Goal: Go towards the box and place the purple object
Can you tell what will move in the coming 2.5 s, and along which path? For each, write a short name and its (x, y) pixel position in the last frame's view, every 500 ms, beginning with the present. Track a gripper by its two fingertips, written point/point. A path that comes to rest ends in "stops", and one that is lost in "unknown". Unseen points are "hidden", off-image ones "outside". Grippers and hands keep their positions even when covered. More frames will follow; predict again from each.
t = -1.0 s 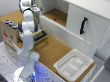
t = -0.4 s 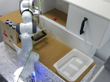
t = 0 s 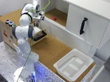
small purple object: (37, 25) (47, 33) (53, 38) hidden hidden hidden
gripper: (39, 23)/(37, 23) (49, 31)/(47, 31) (59, 39)/(57, 38) (66, 46)/(64, 45) (73, 52)/(71, 50) (79, 56)/(76, 55)

